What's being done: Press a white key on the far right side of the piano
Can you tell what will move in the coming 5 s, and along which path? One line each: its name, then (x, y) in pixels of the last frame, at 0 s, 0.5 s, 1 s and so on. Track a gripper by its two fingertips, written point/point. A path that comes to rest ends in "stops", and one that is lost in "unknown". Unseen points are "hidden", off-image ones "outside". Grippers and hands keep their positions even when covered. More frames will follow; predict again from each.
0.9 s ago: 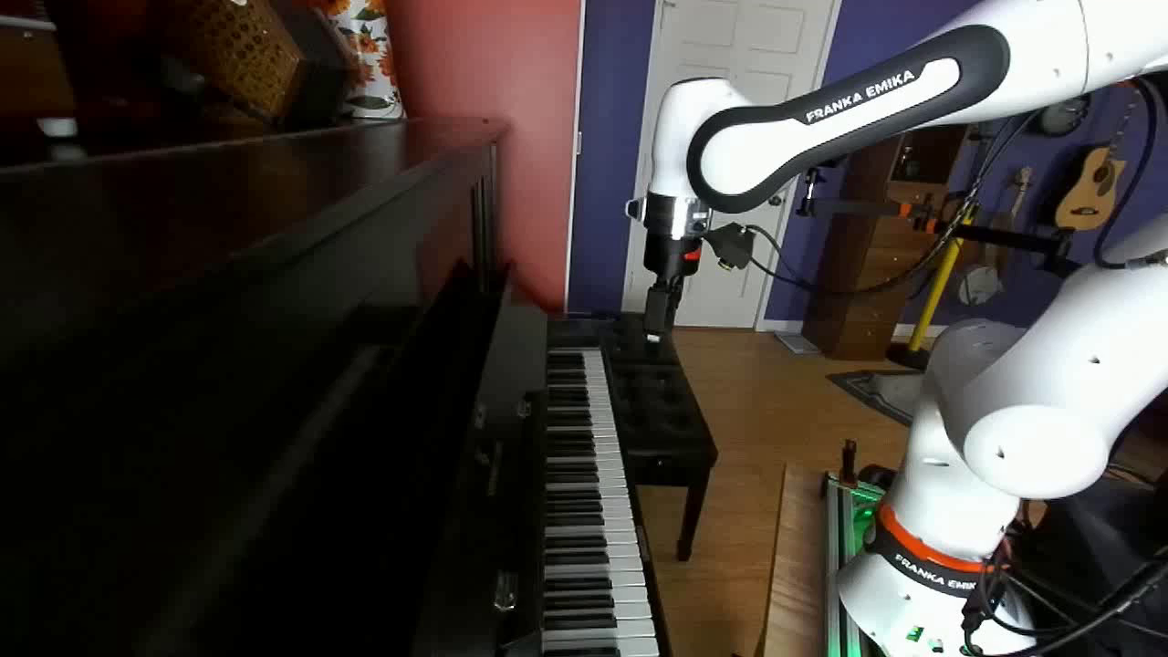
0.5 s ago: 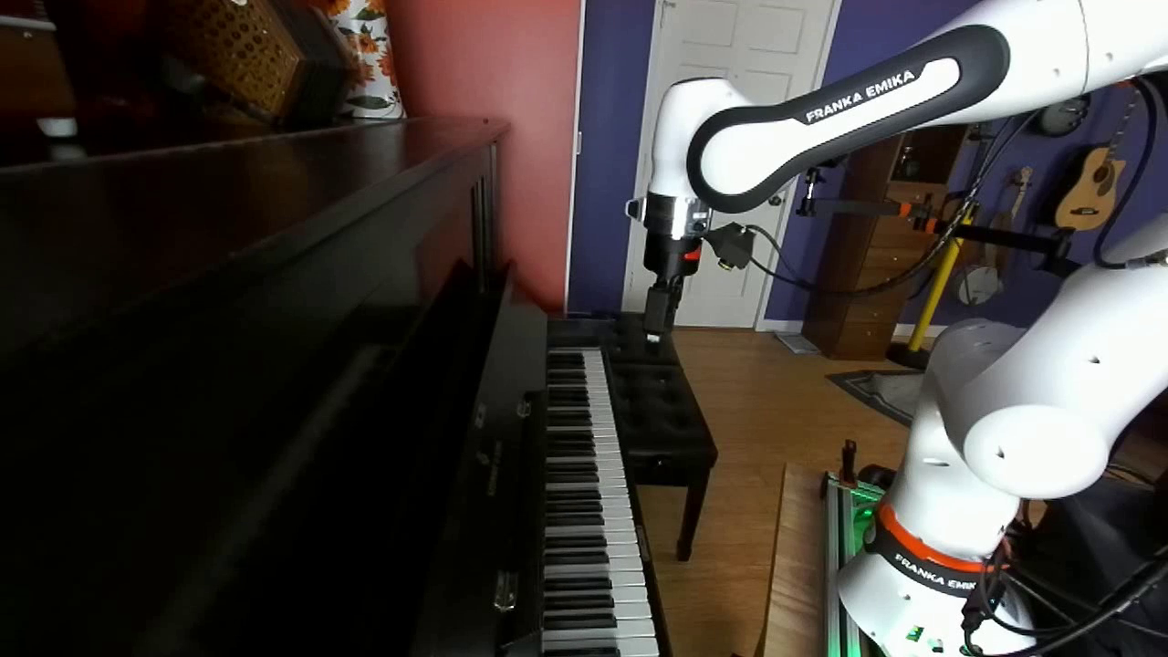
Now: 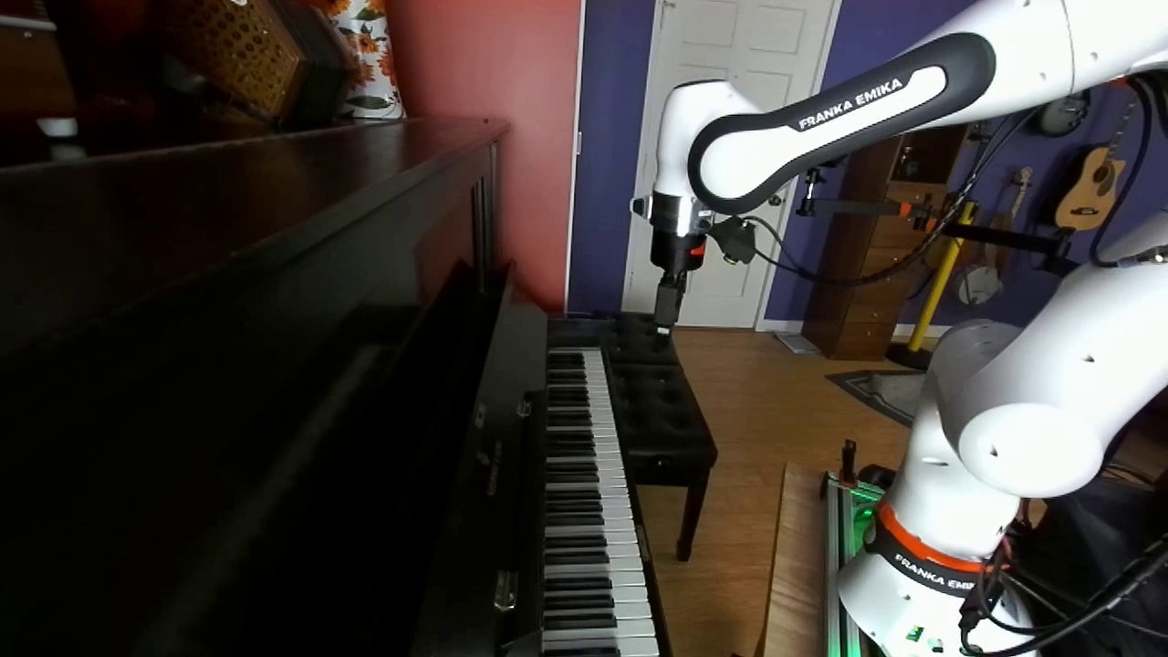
gripper: (672, 323)/(664, 347) (681, 306)/(686, 328) (677, 308)/(682, 329) (683, 307)/(685, 328) (659, 318)/(660, 336) (634, 325)/(635, 343) (631, 331)/(631, 349) (624, 347)/(624, 359) (614, 354)/(614, 356) (603, 359)/(603, 359) (595, 365)/(595, 365)

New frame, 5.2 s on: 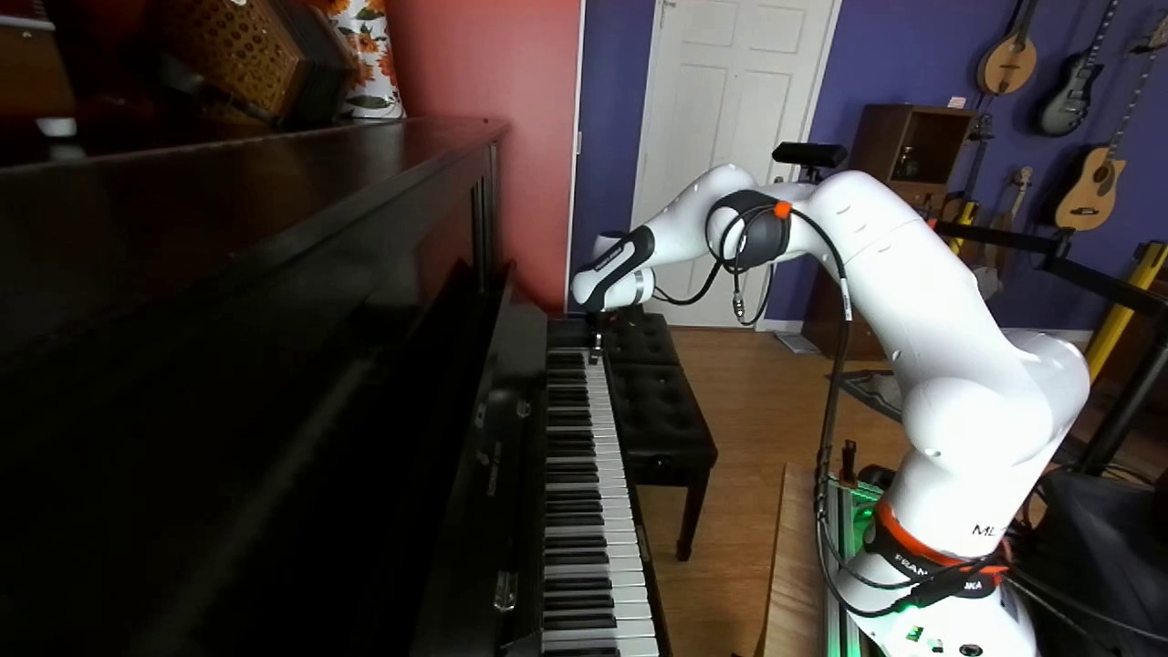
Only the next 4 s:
gripper: (595, 366)/(595, 366) (594, 368)/(594, 368) (594, 370)/(594, 370) (594, 370)/(594, 370) (593, 356)/(593, 356) (592, 336)/(593, 343) (593, 314)/(594, 334) (595, 300)/(595, 322) (604, 293)/(600, 315)

